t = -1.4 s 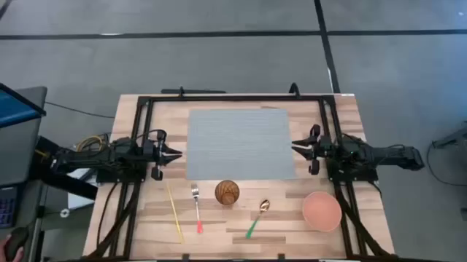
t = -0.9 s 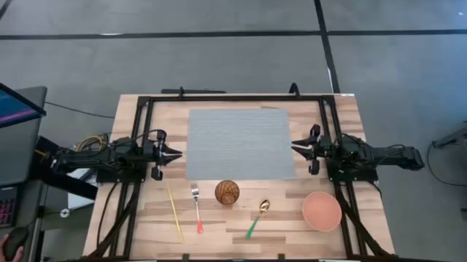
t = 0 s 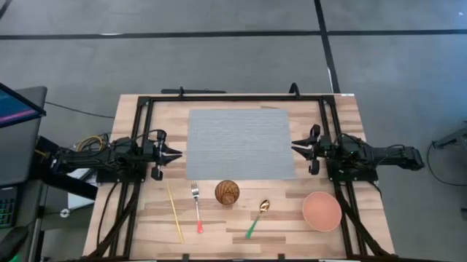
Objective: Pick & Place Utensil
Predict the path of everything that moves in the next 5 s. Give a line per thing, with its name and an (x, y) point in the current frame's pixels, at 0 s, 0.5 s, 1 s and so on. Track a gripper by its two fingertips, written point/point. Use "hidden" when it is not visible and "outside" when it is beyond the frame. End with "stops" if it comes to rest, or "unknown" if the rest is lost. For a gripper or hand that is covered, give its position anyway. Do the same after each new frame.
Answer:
robot's left gripper: (182, 153)/(182, 156) (182, 154)/(182, 156) (182, 154)/(182, 156) (182, 154)/(182, 156) (182, 154)/(182, 156) (182, 154)/(182, 156) (182, 153)/(182, 156) (181, 152)/(181, 155) (182, 151)/(181, 153) (179, 139)/(179, 145) (175, 136)/(176, 142)
robot's right gripper: (292, 147)/(292, 143) (292, 147)/(292, 143) (292, 147)/(292, 143) (292, 147)/(292, 143) (292, 147)/(292, 143) (292, 147)/(292, 143) (292, 147)/(292, 143) (292, 147)/(292, 142) (294, 144)/(294, 140) (299, 147)/(298, 142) (293, 162)/(292, 158)

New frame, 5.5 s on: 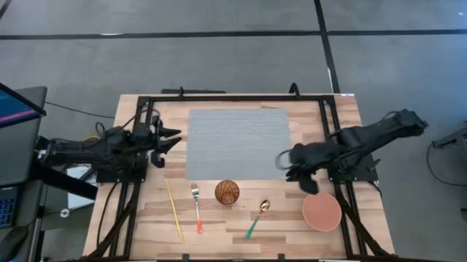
pink bowl: (322, 211) (322, 211) (321, 211) (316, 207) (291, 188) (269, 169) (254, 149) (246, 140) (245, 139) (242, 139) (238, 140)
robot's left gripper: (183, 131)/(184, 137) (201, 129)/(202, 135) (201, 128)/(202, 135) (201, 128)/(202, 135) (201, 128)/(202, 135) (201, 128)/(202, 135) (201, 128)/(202, 135) (201, 128)/(202, 135) (201, 128)/(202, 135) (201, 129)/(202, 136) (202, 139)/(202, 145)
robot's right gripper: (291, 180)/(291, 176) (320, 195)/(321, 191) (321, 195)/(322, 191) (317, 196)/(318, 195) (306, 197)/(306, 197) (277, 147)/(278, 147) (253, 134)/(253, 134) (255, 134)/(255, 134) (253, 136)/(254, 135) (250, 137)/(251, 135) (247, 134)/(248, 132)

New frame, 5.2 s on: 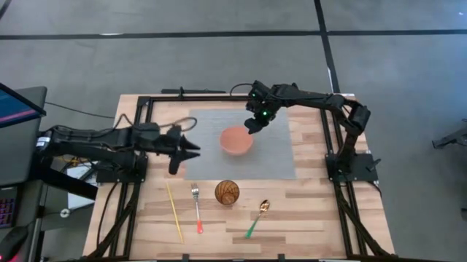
red-handled fork: (197, 208) (197, 208) (198, 208) (198, 207) (198, 207) (198, 207) (198, 207) (199, 207) (193, 202) (191, 199) (190, 197)
robot's left gripper: (200, 150)/(200, 156) (190, 177)/(192, 181) (191, 181)/(193, 185) (194, 180)/(195, 184) (196, 197)/(197, 200) (191, 203)/(195, 205) (195, 199)/(199, 200) (196, 200)/(199, 201) (195, 195)/(195, 195) (191, 190)/(191, 190) (191, 189)/(193, 190)

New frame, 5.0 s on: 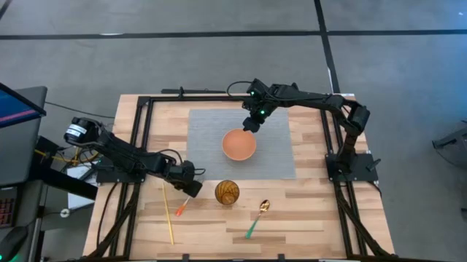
red-handled fork: (190, 197) (190, 197) (190, 197) (190, 197) (190, 197) (190, 197) (191, 189) (201, 165) (212, 151) (215, 146) (217, 144)
robot's left gripper: (191, 189)/(193, 190) (197, 194)/(199, 195) (189, 192)/(191, 193) (193, 189)/(195, 190) (191, 191)/(193, 193) (191, 194)/(193, 196) (194, 190)/(194, 190) (199, 168)/(200, 168) (207, 155)/(207, 155) (215, 146)/(215, 147) (216, 145)/(216, 145)
robot's right gripper: (241, 131)/(242, 129) (241, 131)/(242, 129) (241, 130)/(242, 128) (240, 130)/(241, 128) (240, 129)/(241, 127) (239, 129)/(240, 127) (239, 129)/(240, 127) (239, 127)/(240, 125) (248, 115)/(248, 112) (250, 126)/(250, 123) (242, 136)/(241, 132)

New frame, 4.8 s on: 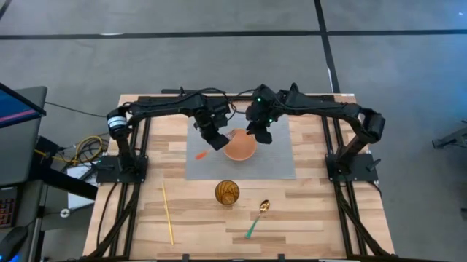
red-handled fork: (217, 145) (217, 143) (215, 146) (223, 149) (224, 149) (228, 151) (230, 150) stops
robot's left gripper: (215, 147)/(215, 147) (215, 144)/(215, 144) (213, 148)/(213, 148) (222, 151)/(222, 151) (223, 149)/(223, 150) (225, 147)/(227, 148) (227, 141)/(228, 142) (212, 131)/(212, 134) (205, 146)/(205, 149) stops
robot's right gripper: (247, 133)/(246, 130) (240, 137)/(239, 133) (258, 115)/(258, 113) (267, 102)/(267, 101) (263, 107)/(263, 107) (261, 108)/(261, 108) (261, 109)/(261, 109) (259, 139)/(259, 139) (260, 172)/(260, 172) (254, 200)/(254, 200) (259, 216)/(255, 211)

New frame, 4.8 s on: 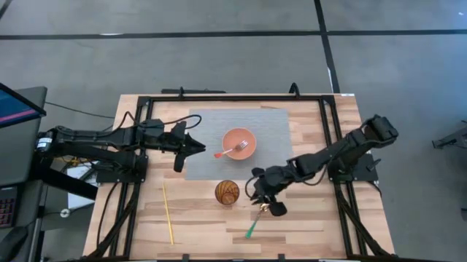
green-handled gold spoon: (258, 218) (254, 220) (248, 221) (244, 219) (243, 218) (242, 219) (246, 219) (249, 168) (255, 146) (257, 140) (247, 149)
robot's left gripper: (205, 147)/(205, 149) (205, 147)/(205, 149) (206, 147)/(206, 149) (206, 147)/(206, 150) (206, 147)/(206, 150) (206, 147)/(206, 150) (206, 147)/(206, 150) (208, 140)/(208, 143) (220, 138)/(220, 142) (229, 137)/(229, 146) (234, 143)/(233, 152)
robot's right gripper: (254, 205)/(252, 201) (259, 228)/(255, 223) (252, 230)/(249, 226) (251, 224)/(247, 219) (245, 221)/(242, 217) (244, 221)/(244, 220) (254, 217)/(254, 217) (262, 164)/(262, 164) (254, 143)/(254, 143) (264, 136)/(264, 136) (254, 143)/(254, 143)

